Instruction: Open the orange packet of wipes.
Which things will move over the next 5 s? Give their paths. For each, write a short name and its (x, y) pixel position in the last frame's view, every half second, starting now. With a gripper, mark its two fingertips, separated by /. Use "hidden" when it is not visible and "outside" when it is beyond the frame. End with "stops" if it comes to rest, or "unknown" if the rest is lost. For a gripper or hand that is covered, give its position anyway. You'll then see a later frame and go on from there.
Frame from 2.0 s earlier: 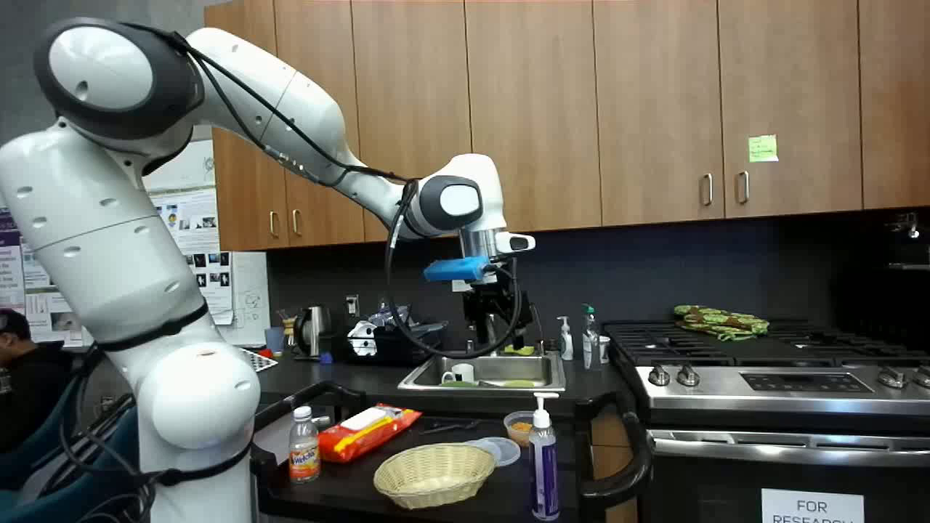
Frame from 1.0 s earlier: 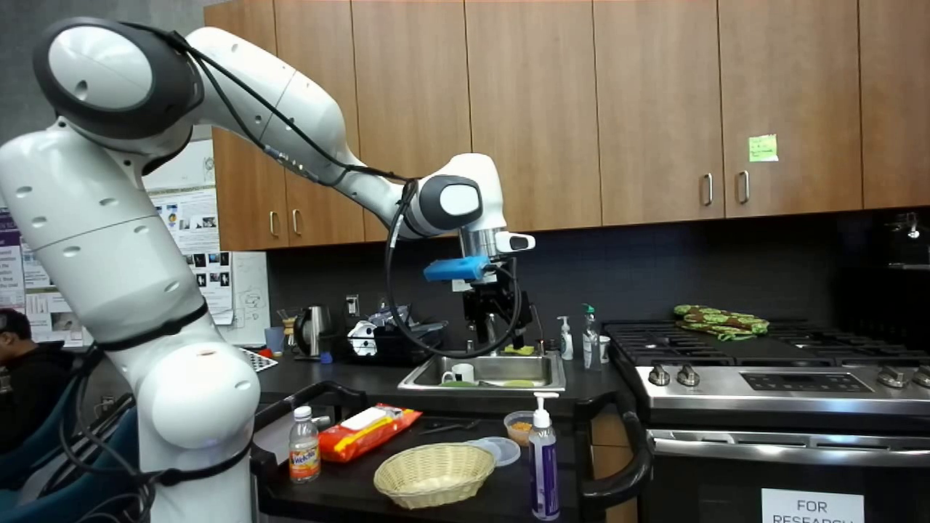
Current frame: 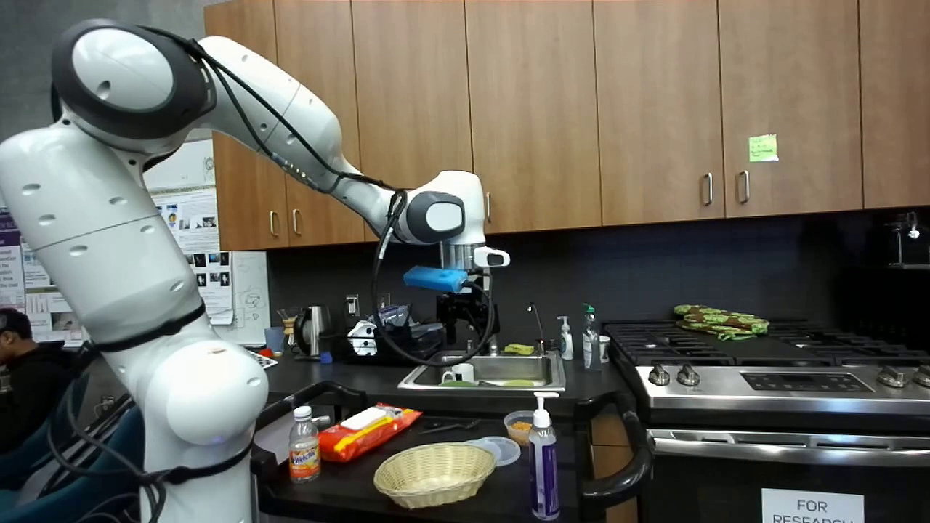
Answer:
gripper: (484, 356)/(454, 346) (451, 361)/(421, 349) (416, 373)/(389, 357) (396, 389)/(372, 371) (388, 400)/(367, 380) (379, 409)/(358, 388) (375, 420)/(354, 398) (370, 417)/(349, 395) (366, 417)/(345, 394) (372, 411)/(350, 389) (375, 418)/(354, 395)

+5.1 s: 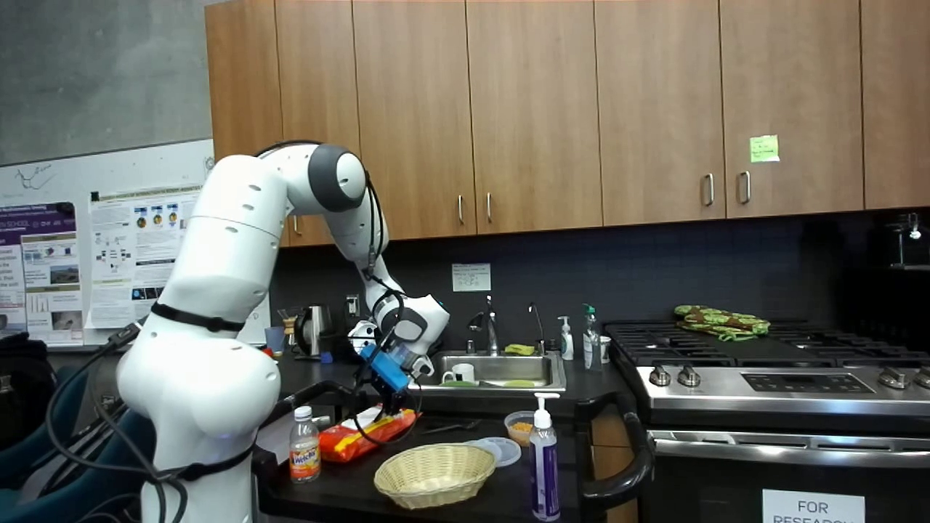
gripper: (375, 419)/(354, 396) (374, 424)/(353, 401) (373, 420)/(352, 397) (368, 418)/(357, 407) (365, 413)/(365, 413) (366, 415)/(365, 414) (363, 409)/(363, 409) (355, 401)/(355, 401) (339, 398)/(338, 398) (327, 411)/(316, 405) (335, 412)/(310, 397)

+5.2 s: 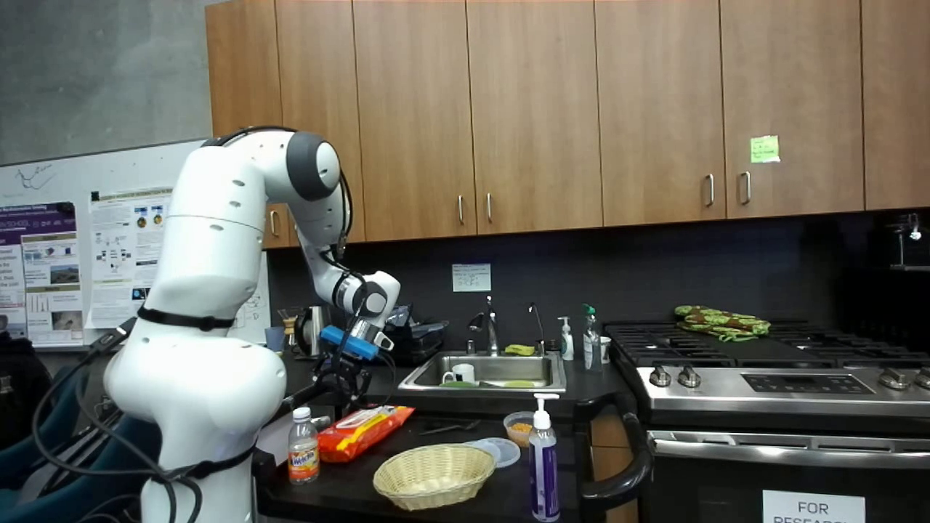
gripper: (345, 406)/(316, 392) (376, 404)/(345, 394) (393, 412)/(366, 407) (387, 416)/(378, 414) (376, 419)/(376, 419) (364, 419)/(364, 418) (360, 416)/(360, 416) (353, 412)/(353, 412) (336, 412)/(336, 412) (328, 414)/(328, 413) (330, 420)/(329, 419)

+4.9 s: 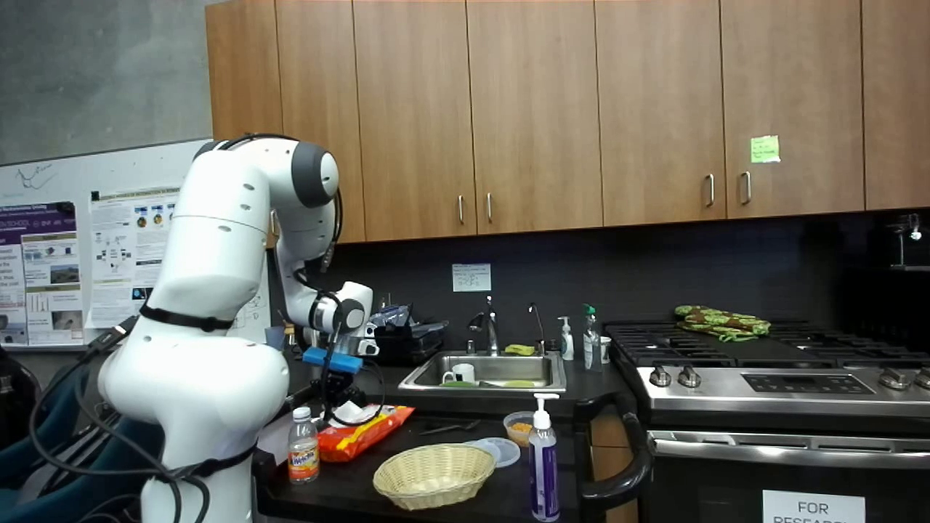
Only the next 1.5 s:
gripper: (328, 418)/(328, 418) (336, 422)/(335, 422) (341, 421)/(341, 421) (357, 393)/(357, 393)

